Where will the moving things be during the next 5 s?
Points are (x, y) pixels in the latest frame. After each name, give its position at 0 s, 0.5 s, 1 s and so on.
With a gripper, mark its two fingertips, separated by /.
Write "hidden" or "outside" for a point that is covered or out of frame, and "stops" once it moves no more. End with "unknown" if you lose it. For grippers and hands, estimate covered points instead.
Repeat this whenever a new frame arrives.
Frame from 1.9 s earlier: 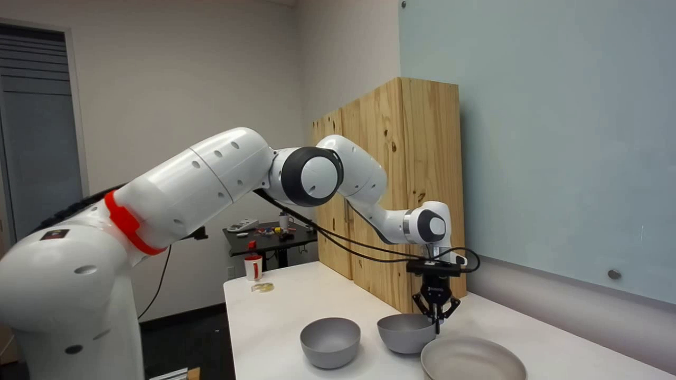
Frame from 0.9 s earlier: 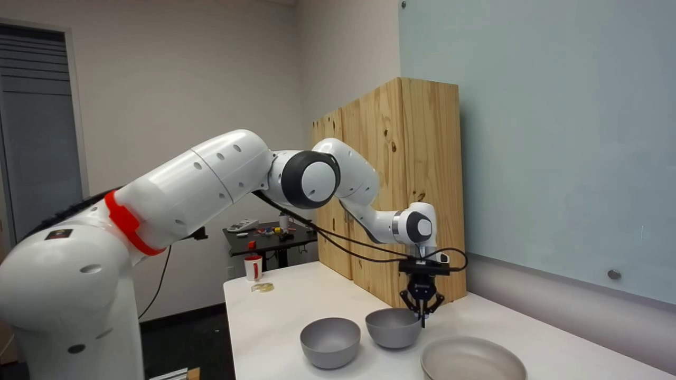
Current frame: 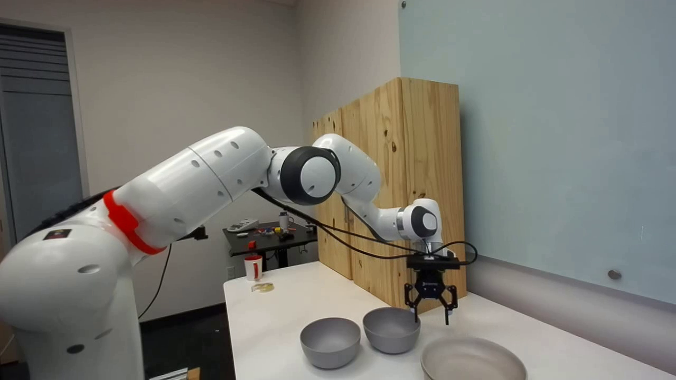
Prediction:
gripper: (446, 323)/(418, 322) (486, 330)/(468, 330) (488, 327)/(488, 327) (477, 316)/(477, 316) (461, 306)/(460, 306) (436, 302)/(436, 302) (441, 314)/(440, 313) (439, 323)/(439, 323) (445, 328)/(444, 328) (449, 325)/(449, 325) (447, 338)/(447, 338)

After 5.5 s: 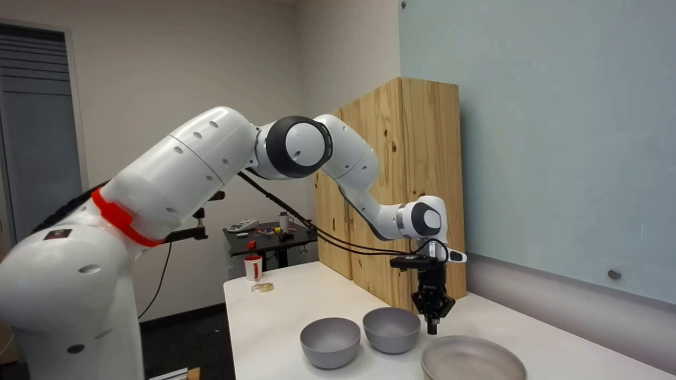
gripper: (433, 333)/(433, 333) (427, 337)/(426, 337) (427, 342)/(427, 342) (428, 344)/(428, 344) (429, 346)/(429, 346) (429, 348)/(429, 348) (441, 338)/(441, 338) (483, 338)/(468, 332) (509, 350)/(478, 332) (518, 369)/(485, 344) outside/(493, 360)

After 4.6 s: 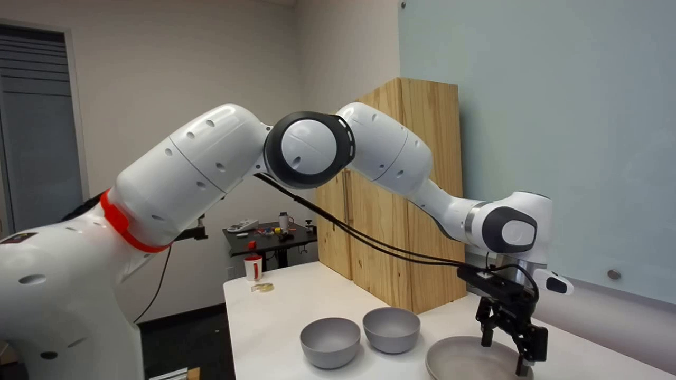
gripper: (520, 374)/(487, 348) outside/(493, 361) outside/(497, 372) outside/(496, 379) outside/(487, 368) outside/(480, 360) outside/(485, 364) outside/(492, 357) outside/(499, 367) outside outside

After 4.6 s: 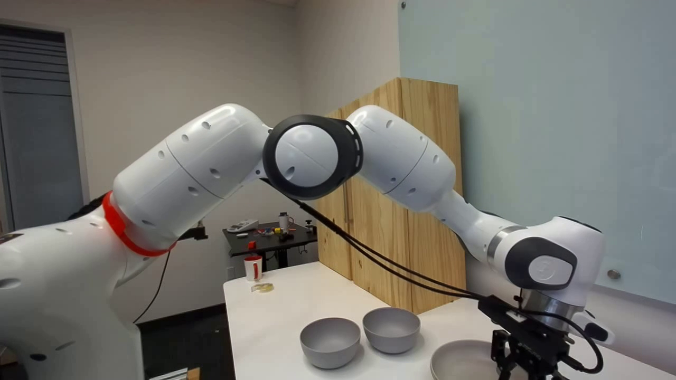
shallow beige plate: (485, 366) (477, 365) (469, 364) (471, 358) (472, 353) (499, 357) (525, 361) (552, 369) (559, 376) (563, 379) hidden
shallow beige plate: (484, 369) (476, 368) (469, 367) (468, 364) stops
gripper: outside outside outside outside (512, 371)/(509, 369) (528, 344)/(525, 342) (564, 364)/(560, 362) outside outside outside outside

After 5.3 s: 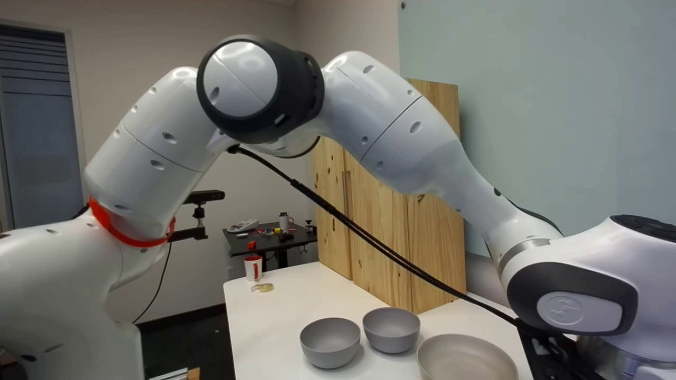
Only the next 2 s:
gripper: outside outside outside/(558, 370) (539, 316)/(513, 295) (479, 286)/(454, 277)

